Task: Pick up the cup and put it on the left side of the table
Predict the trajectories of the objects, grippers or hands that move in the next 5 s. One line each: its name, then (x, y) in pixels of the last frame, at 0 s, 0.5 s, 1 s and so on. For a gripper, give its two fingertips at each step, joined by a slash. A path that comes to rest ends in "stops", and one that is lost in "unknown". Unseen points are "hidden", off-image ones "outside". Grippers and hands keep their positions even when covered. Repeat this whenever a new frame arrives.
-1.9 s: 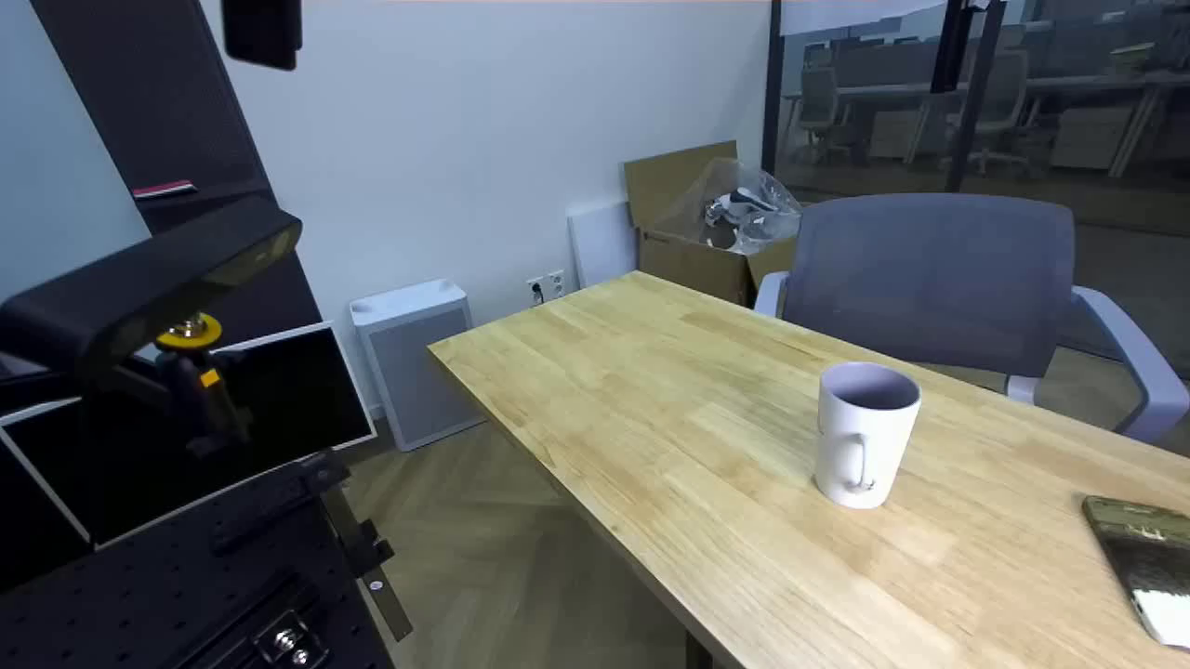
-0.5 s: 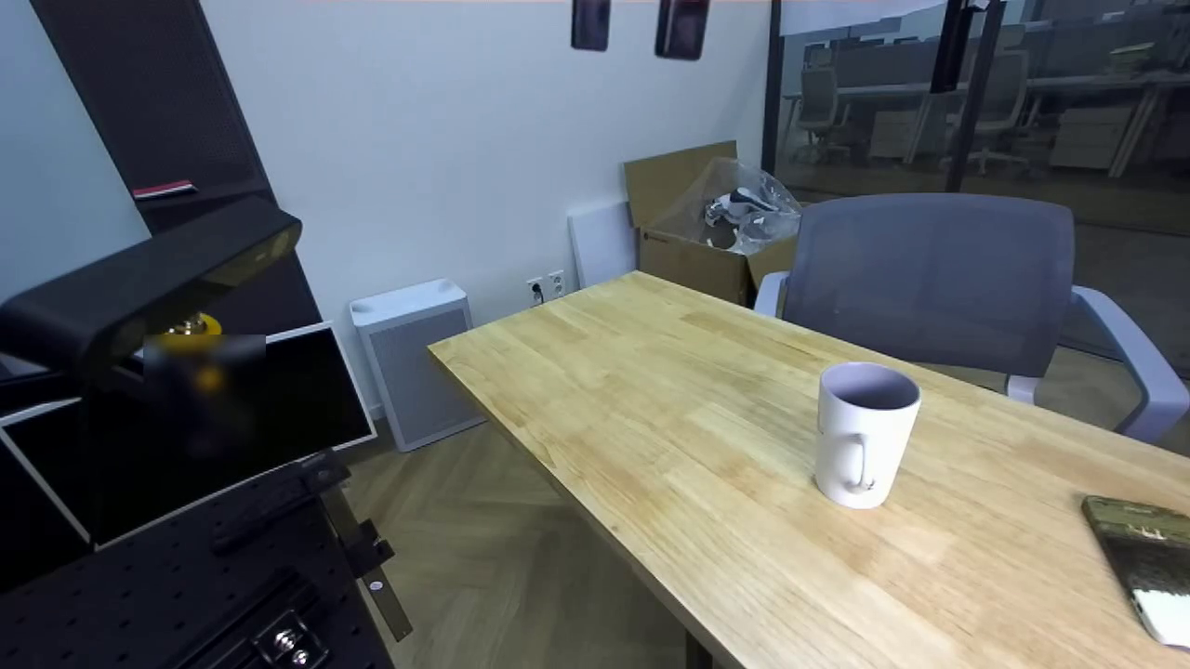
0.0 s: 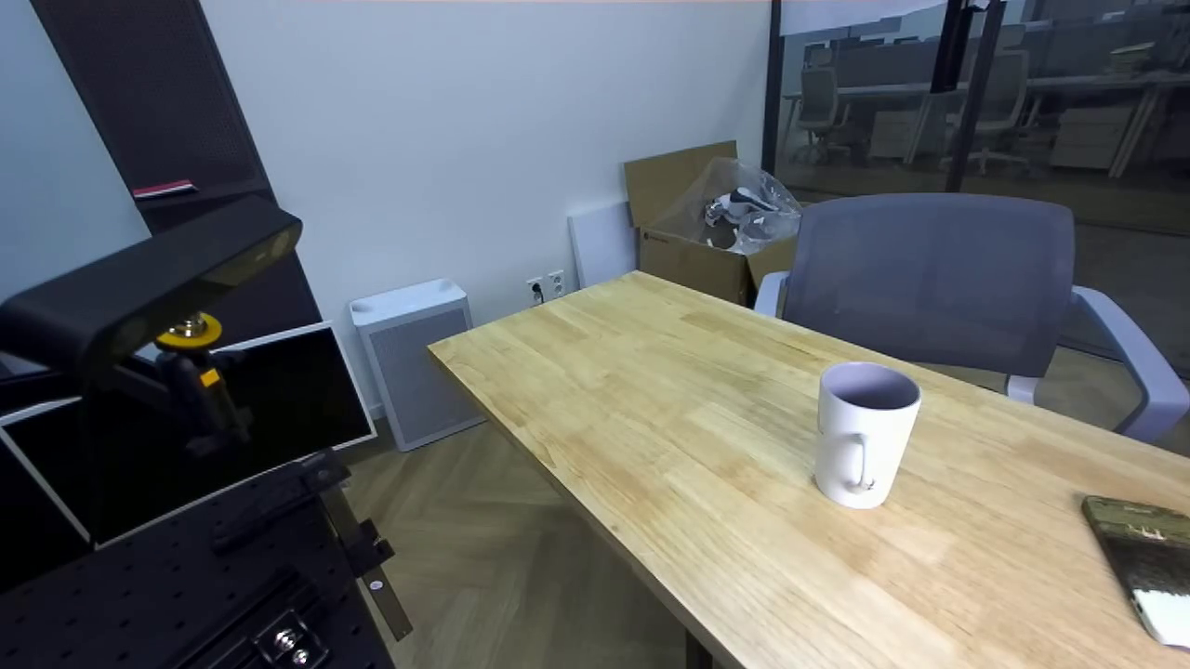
gripper: outside outside outside outside (846, 143)/(762, 130) (792, 239)/(720, 219) (783, 313)/(715, 288) (819, 335)/(746, 310) (839, 346)/(765, 320) (860, 349)/(785, 322) (859, 352)/(784, 324)

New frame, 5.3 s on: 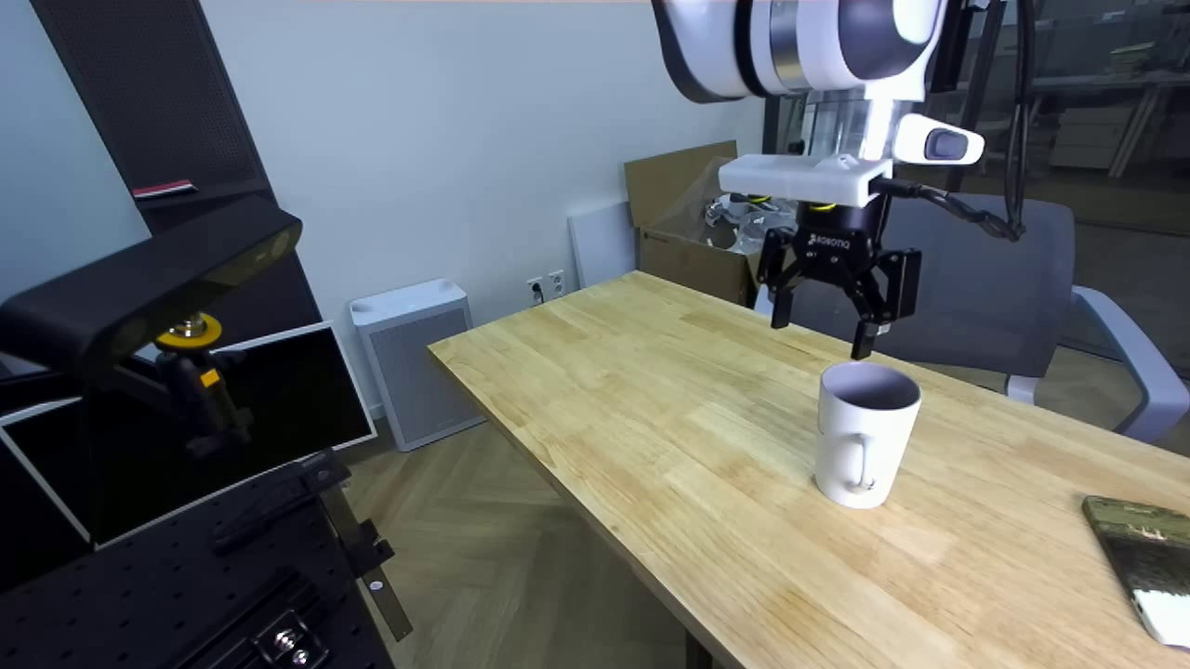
white mug: (866, 435) (866, 435) (866, 435) (863, 438) (855, 442) (850, 438) (856, 419) (864, 390) (871, 361) (845, 334) (773, 316)
gripper: (857, 356)/(782, 329) (849, 385)/(777, 355) (846, 401)/(775, 369) (833, 418)/(778, 392) (817, 419)/(798, 409) (814, 416)/(805, 412) (824, 395)/(816, 391) (833, 364)/(824, 361) (839, 337)/(831, 334) (826, 315)/(818, 312) (748, 297)/(742, 295)

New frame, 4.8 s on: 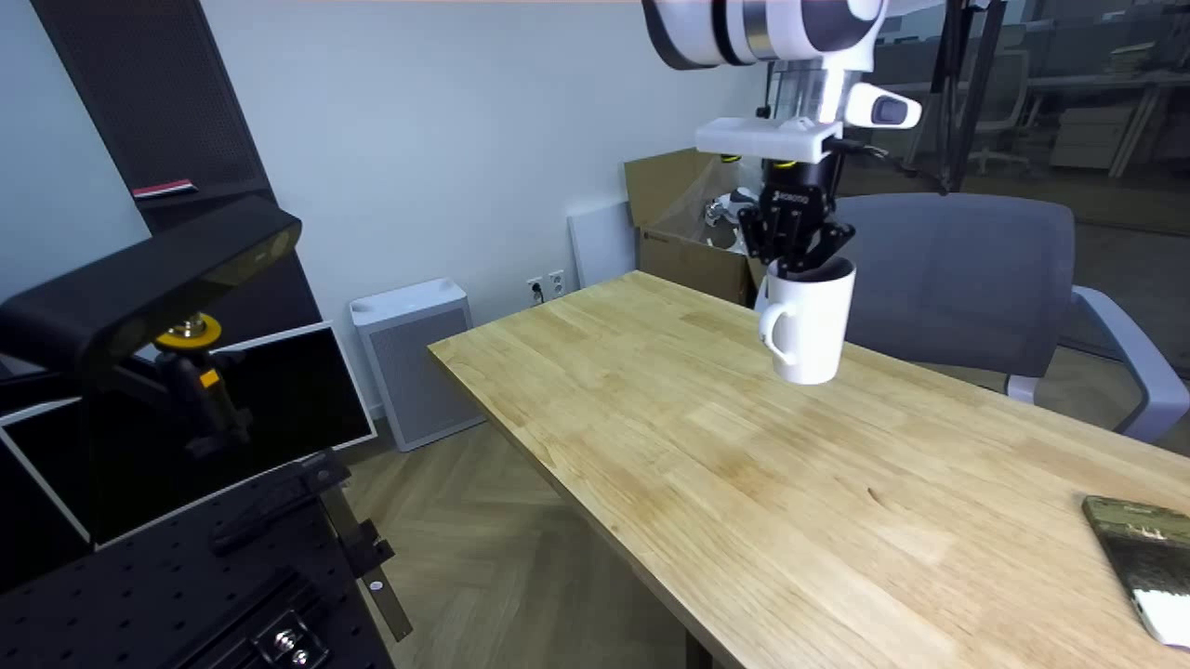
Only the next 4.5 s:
white mug: (807, 320) (730, 312) (685, 310) (676, 324) (667, 338) (660, 351) stops
gripper: (782, 301)/(775, 298) (705, 293)/(698, 291) (660, 292)/(655, 291) (644, 306)/(638, 304) (639, 321)/(633, 320) (637, 336)/(631, 334) (638, 340)/(631, 338) (659, 332)/(625, 324) (671, 313)/(618, 305) (683, 281)/(630, 275)

